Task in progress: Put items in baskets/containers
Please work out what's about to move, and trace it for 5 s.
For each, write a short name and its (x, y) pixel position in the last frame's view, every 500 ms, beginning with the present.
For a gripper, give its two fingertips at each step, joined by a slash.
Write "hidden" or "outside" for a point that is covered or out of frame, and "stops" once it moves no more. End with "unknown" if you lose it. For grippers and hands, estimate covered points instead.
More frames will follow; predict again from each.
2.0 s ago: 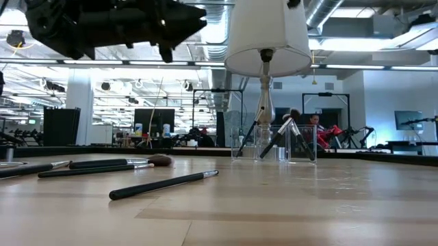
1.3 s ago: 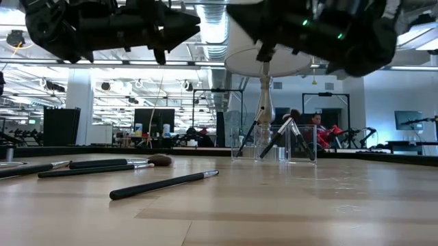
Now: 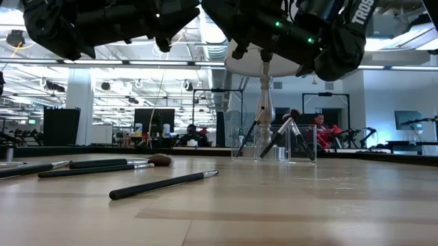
robot's left gripper: (199, 9)/(198, 1) (198, 6)/outside (198, 3)/outside (197, 2)/outside (197, 0)/outside outside (194, 0)/outside outside outside outside outside
robot's right gripper: (202, 3)/(202, 3) (192, 1)/(192, 1) outside (191, 3)/(191, 6) (190, 5)/(190, 8) (189, 10)/(189, 10) (190, 9)/(190, 9) (191, 13)/(191, 14) outside stops

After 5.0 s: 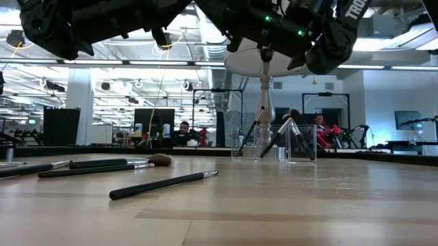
robot's right gripper: outside outside outside/(194, 0) (192, 2)/(192, 2) outside outside outside outside stops

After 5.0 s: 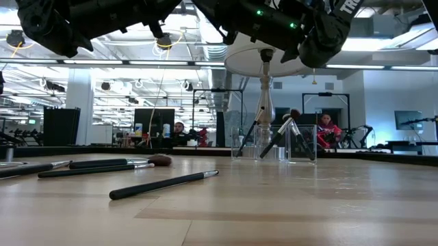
thin black makeup brush: (203, 12) (204, 23) (230, 60) (236, 110) (239, 131) (240, 133) (240, 133) hidden hidden (240, 133) (240, 133)
slim black brush with silver ferrule: (164, 184) (164, 184) (164, 184) (164, 184) (164, 184) (164, 184) (164, 184) (164, 184) (160, 182) (178, 169) (181, 154)
robot's left gripper: outside outside (221, 36)/(221, 36) (233, 86)/(234, 86) (227, 91)/(231, 89) (181, 29)/(180, 21) (160, 38)/(160, 32) (160, 40)/(160, 33) (160, 39)/(160, 32) (150, 110)/(149, 98) (174, 138)/(172, 133)
robot's right gripper: outside outside outside outside outside (236, 21)/(235, 28) (214, 83)/(195, 95) (190, 176)/(164, 180) (200, 222)/(190, 219) (184, 175)/(183, 175) (187, 154)/(187, 154)

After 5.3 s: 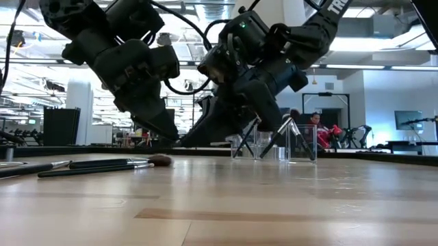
slim black brush with silver ferrule: (179, 145) (176, 139) (175, 139) (174, 137) (175, 135) (176, 133) (190, 119) (206, 59) (211, 25) stops
robot's left gripper: (176, 140)/(174, 135) (176, 141)/(174, 136) (172, 141)/(169, 136) (170, 140)/(170, 139) (173, 140)/(171, 137) (173, 140)/(173, 140) (186, 135)/(186, 135) (218, 55)/(218, 54) (218, 24)/(218, 23) stops
robot's right gripper: (184, 145)/(184, 145) (180, 140)/(179, 139) (179, 138)/(178, 138) (177, 137)/(177, 137) (174, 132)/(174, 132) (175, 133)/(175, 133) (200, 84)/(199, 83) outside/(271, 2) (239, 11)/(240, 17) outside/(219, 1) outside

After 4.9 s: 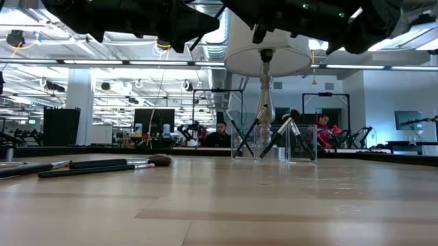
slim black brush with silver ferrule: (211, 25) hidden (271, 92) (268, 124) (262, 133) stops
large fluffy powder brush: (120, 163) (120, 163) (120, 163) (120, 163) (120, 163) (120, 163) (120, 163) (118, 162) (120, 162) (145, 117) (165, 89)
robot's left gripper: (218, 24)/(218, 23) (217, 37)/(218, 33) (216, 40)/(217, 36) (216, 40)/(217, 36) (185, 96)/(187, 93) (152, 151)/(156, 149) (154, 127)/(158, 123) (132, 160)/(135, 160) (128, 171)/(130, 173) (157, 117)/(158, 117) (174, 86)/(176, 85)
robot's right gripper: outside (221, 39)/(221, 39) (262, 74)/(263, 74) (258, 101)/(260, 101) (258, 56)/(261, 57) (253, 15)/(256, 18) (253, 17)/(256, 19) (253, 18)/(256, 20) (253, 19)/(256, 21) (245, 11)/(246, 16) (210, 64)/(213, 72)

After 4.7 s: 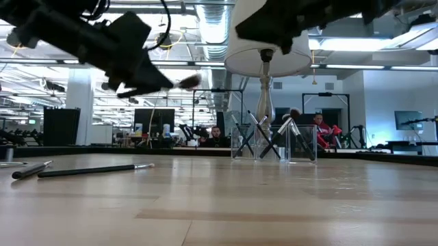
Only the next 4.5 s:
large fluffy powder brush: (159, 88) (169, 89) (170, 92) (174, 79) (195, 83) (216, 86) (282, 85) (304, 99) (300, 98) (292, 95)
robot's left gripper: (170, 86)/(172, 85) (177, 87)/(179, 87) (179, 89)/(181, 89) (182, 76)/(184, 76) (182, 75)/(185, 76) (177, 56)/(179, 55) (171, 56)/(174, 55) (171, 56)/(174, 55) (172, 55)/(175, 54) (175, 54)/(176, 52)
robot's right gripper: (235, 31)/(236, 35) (198, 83)/(206, 95) (191, 75)/(197, 89) (182, 65)/(186, 75) (182, 70)/(183, 73) (218, 69)/(219, 69) (287, 67)/(287, 67) (296, 95)/(297, 95) (292, 79)/(293, 79) (284, 79)/(285, 79)

